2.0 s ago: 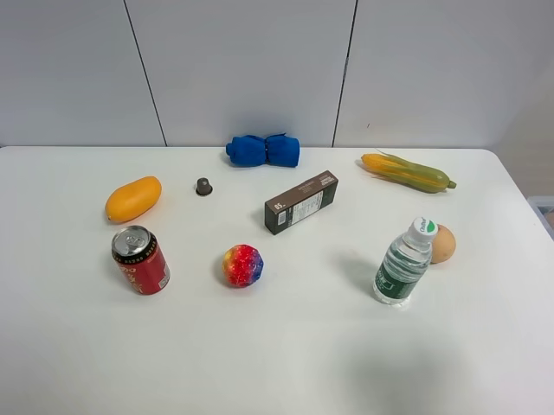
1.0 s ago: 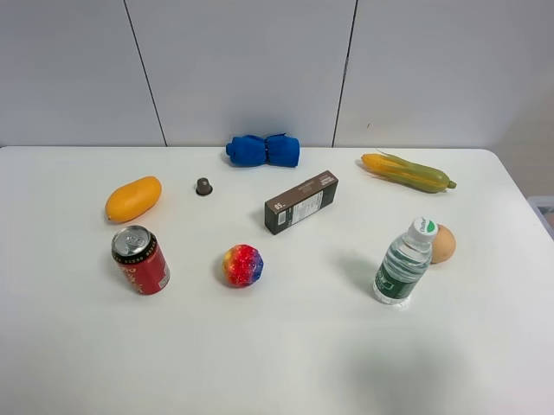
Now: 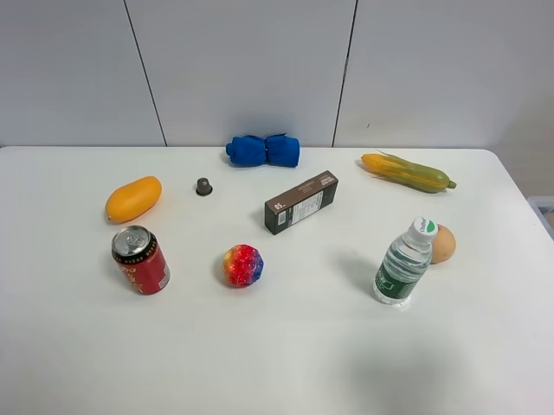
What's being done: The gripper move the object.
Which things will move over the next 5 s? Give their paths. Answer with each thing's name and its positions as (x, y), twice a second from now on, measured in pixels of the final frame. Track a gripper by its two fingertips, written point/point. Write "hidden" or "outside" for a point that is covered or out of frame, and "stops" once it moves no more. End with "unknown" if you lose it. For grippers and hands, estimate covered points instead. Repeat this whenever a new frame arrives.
long dark brown box: (301, 202) (301, 202) (301, 202) (301, 202) (301, 202) (301, 202) (301, 202) (301, 202) (281, 163) (221, 107) (65, 82)
black robot gripper: outside outside (106, 100)/(109, 89) (244, 137)/(242, 131) (268, 162)/(258, 151) (291, 187)/(275, 172) (315, 213)/(291, 193) (316, 219)/(292, 199) (308, 173)/(274, 156) (265, 95)/(212, 88) (106, 31)/(56, 38)

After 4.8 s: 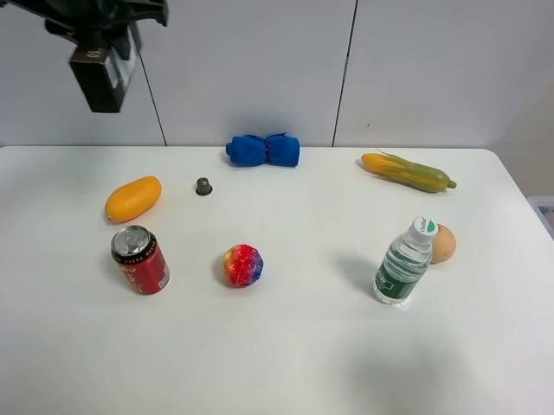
long dark brown box: (106, 66) (5, 106) (21, 183) (48, 231) (67, 258) stops
black robot gripper: (164, 21)/(92, 31) (18, 46)/(4, 48) (55, 150)/(9, 164) (81, 203)/(37, 215) (99, 241)/(55, 247) (84, 226)/(54, 224) outside outside outside outside outside

